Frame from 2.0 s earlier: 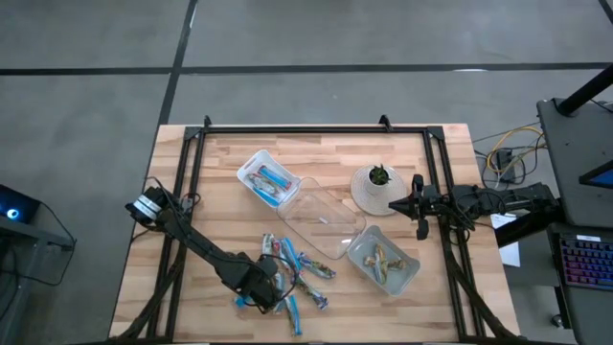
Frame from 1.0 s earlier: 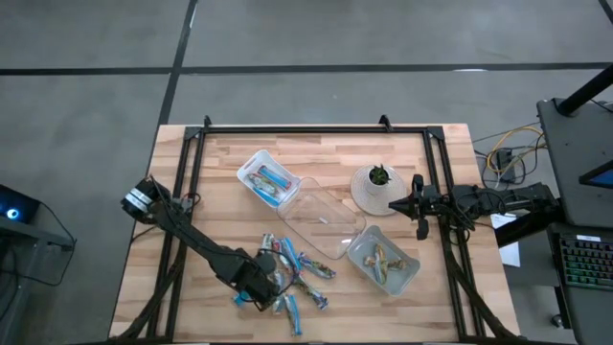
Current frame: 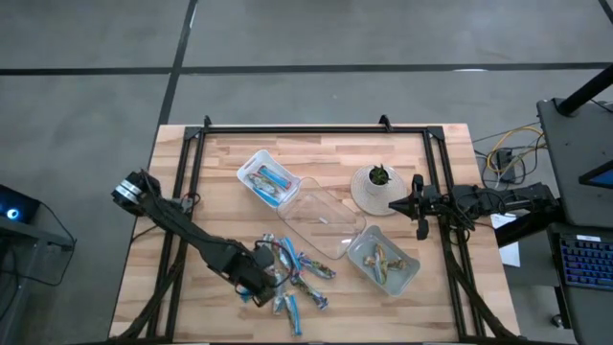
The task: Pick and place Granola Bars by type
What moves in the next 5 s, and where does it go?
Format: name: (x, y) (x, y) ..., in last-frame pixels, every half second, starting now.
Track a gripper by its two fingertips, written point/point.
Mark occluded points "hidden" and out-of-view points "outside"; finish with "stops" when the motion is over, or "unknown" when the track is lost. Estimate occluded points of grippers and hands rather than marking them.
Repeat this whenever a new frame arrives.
blue-wrapped granola bar: (250, 286) (263, 259) (296, 247) (324, 240) (343, 237) (359, 241) (375, 250) (381, 250) stops
left gripper: (256, 284)/(250, 280) (268, 259)/(263, 255) (299, 243)/(295, 245) (327, 236)/(324, 239) (346, 233)/(344, 237) (363, 238)/(361, 242) (380, 248)/(378, 251) (385, 244)/(383, 247) (384, 235)/(382, 239) stops

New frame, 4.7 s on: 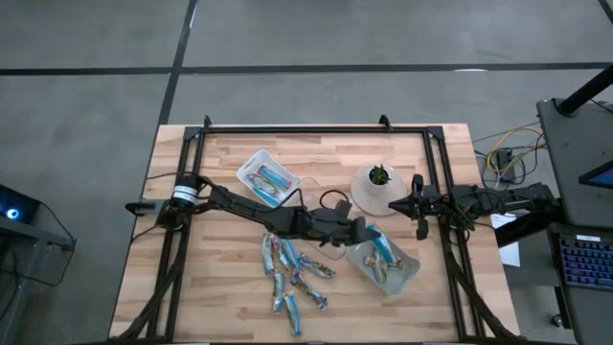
blue-wrapped granola bar: (381, 244) (381, 247) (384, 248) (390, 250) (398, 254) (394, 253) (392, 252) (391, 252) (390, 254) (391, 258) (394, 262)
left gripper: (381, 233)/(379, 237) (381, 237)/(379, 241) (384, 238)/(382, 241) (390, 239)/(388, 243) (398, 241)/(397, 245) (393, 242)/(391, 246) (391, 241)/(389, 245) (390, 242)/(388, 246) (389, 243)/(387, 247) (390, 247)/(388, 250) (394, 250)/(392, 254)

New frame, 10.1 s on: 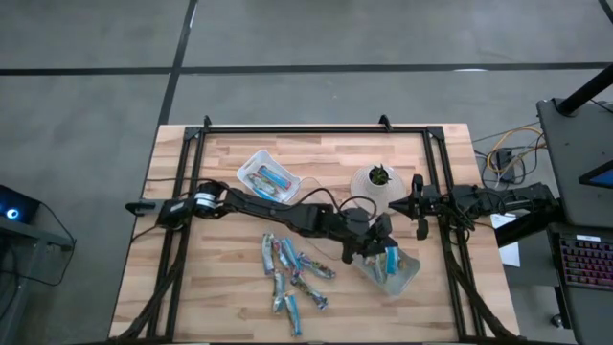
blue-wrapped granola bar: (392, 260) (389, 259) (386, 258) (382, 259) (377, 260) (373, 262) stops
left gripper: (398, 243)/(396, 247) (400, 246)/(390, 255) (400, 249)/(386, 260) (398, 251)/(384, 259) (398, 254)/(382, 259) (401, 257)/(383, 260) (386, 259)/(370, 264) (346, 261)/(337, 272) (326, 267)/(315, 279) (312, 265)/(300, 276) (302, 257)/(290, 270)

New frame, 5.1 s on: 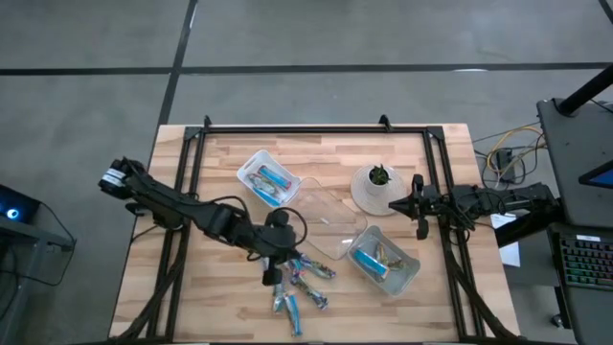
left gripper: (301, 255)/(288, 268) (298, 251)/(285, 265) (292, 256)/(282, 265) (290, 261)/(285, 266) (290, 263)/(286, 266) (290, 262)/(286, 266) (290, 260)/(286, 264) stops

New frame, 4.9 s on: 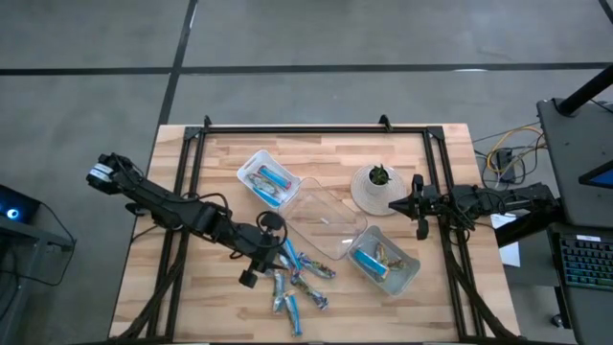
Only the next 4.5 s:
left gripper: (289, 257)/(285, 269) (285, 259)/(283, 266) (282, 261)/(280, 264) (275, 260)/(273, 263) (267, 261)/(265, 264) (268, 263)/(264, 269) (268, 266)/(263, 274) (268, 268)/(260, 278) (268, 265)/(253, 275) (273, 263)/(258, 272)

